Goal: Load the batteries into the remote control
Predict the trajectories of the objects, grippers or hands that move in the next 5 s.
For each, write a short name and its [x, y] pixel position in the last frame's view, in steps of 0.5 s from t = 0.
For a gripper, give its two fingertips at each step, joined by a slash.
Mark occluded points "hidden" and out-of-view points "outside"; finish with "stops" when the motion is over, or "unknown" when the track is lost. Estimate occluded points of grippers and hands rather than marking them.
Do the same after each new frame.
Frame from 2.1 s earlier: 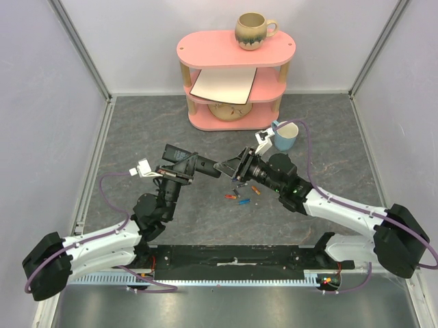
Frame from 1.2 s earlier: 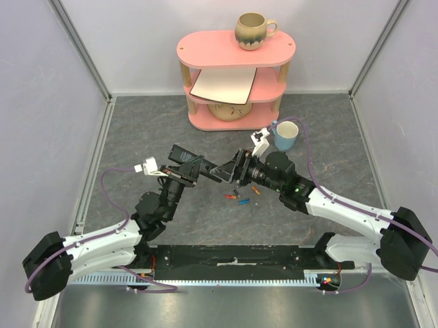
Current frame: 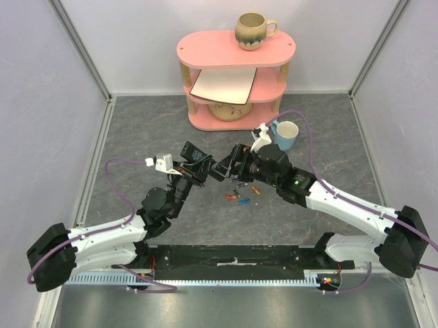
black remote control: [203, 162] [203, 162] [203, 162] [201, 162] [202, 161] [202, 161] [201, 160] [197, 156] [192, 156] [204, 170] [209, 178]
robot's left gripper: [208, 154]/[210, 154] [208, 154]/[210, 154] [207, 154]/[210, 155] [205, 155]/[208, 155] [206, 154]/[209, 155] [205, 154]/[209, 154] [205, 153]/[209, 153] [197, 144]/[200, 144] [193, 146]/[196, 146] [212, 165]/[214, 166] [224, 174]/[224, 175]
robot's right gripper: [214, 167]/[229, 170] [214, 166]/[228, 170] [215, 166]/[228, 170] [212, 166]/[225, 170] [212, 167]/[225, 170] [212, 167]/[224, 170] [212, 166]/[225, 170] [218, 177]/[232, 180] [229, 170]/[244, 170] [251, 170]/[269, 169] [252, 174]/[271, 171]

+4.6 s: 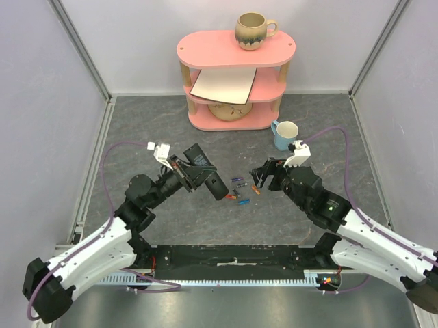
black remote control: [206, 172] [209, 178] [211, 184] [212, 185] [212, 183] [213, 176] [215, 168] [216, 164] [218, 169] [219, 173] [224, 180]
robot's left gripper: [213, 165]/[215, 166] [224, 175]/[224, 177] [222, 181]/[221, 184] [223, 182]/[223, 186] [222, 180]/[223, 183] [224, 172]/[225, 176] [229, 169]/[231, 173] [220, 154]/[223, 156] [218, 160]/[221, 161] [228, 170]/[229, 171] [235, 178]/[236, 178]
robot's right gripper: [251, 170]/[270, 169] [252, 175]/[271, 172] [252, 176]/[271, 172] [249, 178]/[268, 173] [238, 183]/[255, 175] [226, 187]/[238, 179] [225, 183]/[235, 180] [235, 176]/[247, 176] [225, 182]/[237, 173] [228, 193]/[238, 174] [223, 196]/[231, 174]

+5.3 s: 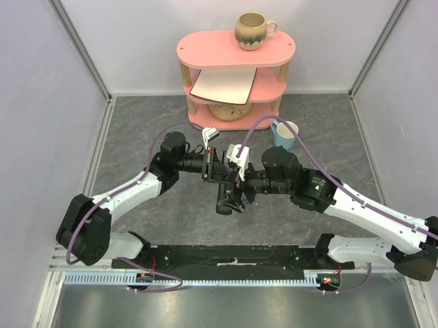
robot's right gripper: [219, 202]/[225, 181] [216, 203]/[223, 185] [219, 209]/[226, 191] [220, 211]/[226, 193] [218, 210]/[224, 192] [217, 209]/[224, 191] [216, 210]/[222, 193] [215, 210]/[221, 194] stops

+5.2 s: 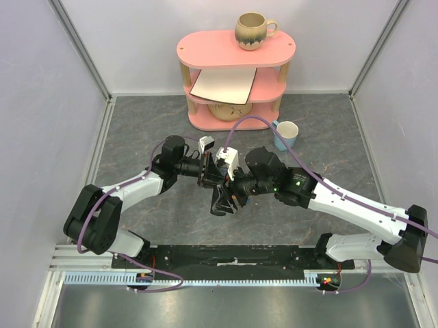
robot's right gripper: [213, 208]/[219, 195] [216, 206]/[224, 191] [210, 203]/[219, 188] [210, 200]/[219, 185] [209, 199]/[218, 185] [210, 201]/[219, 187] [211, 203]/[219, 188] [211, 205]/[218, 190] stops

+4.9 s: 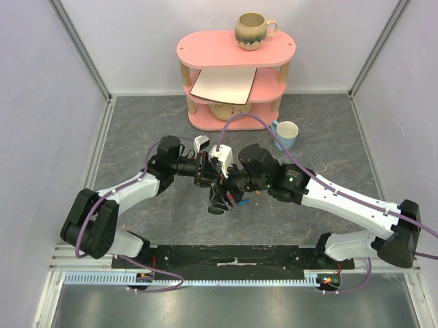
robot's right gripper: [209, 205]/[216, 191] [209, 205]/[216, 191] [210, 214]/[216, 200] [208, 203]/[217, 187] [207, 200]/[217, 184] [206, 197]/[217, 182] [206, 198]/[215, 183] [208, 199]/[217, 184] [209, 202]/[216, 187] stops

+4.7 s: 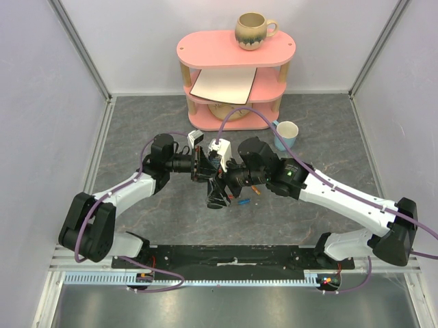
black remote control: [214, 180] [214, 179] [213, 174] [215, 175] [216, 174] [216, 175] [208, 183] [206, 188] [204, 180] [195, 177] [198, 179]
robot's left gripper: [223, 177]/[224, 175] [223, 177]/[223, 176] [221, 170]/[221, 168] [224, 173]/[224, 172] [227, 176]/[228, 174] [222, 170]/[224, 168] [213, 177]/[214, 177] [215, 184]/[215, 186] [210, 173]/[212, 175] [199, 170]/[202, 171] [205, 172]/[207, 172]
robot's right gripper: [207, 202]/[214, 186] [207, 202]/[215, 187] [212, 214]/[219, 200] [215, 182]/[228, 172] [215, 183]/[228, 174] [229, 182]/[246, 176] [232, 183]/[250, 181] [228, 191]/[242, 187] [230, 185]/[243, 179] [241, 167]/[253, 172] [222, 181]/[237, 180]

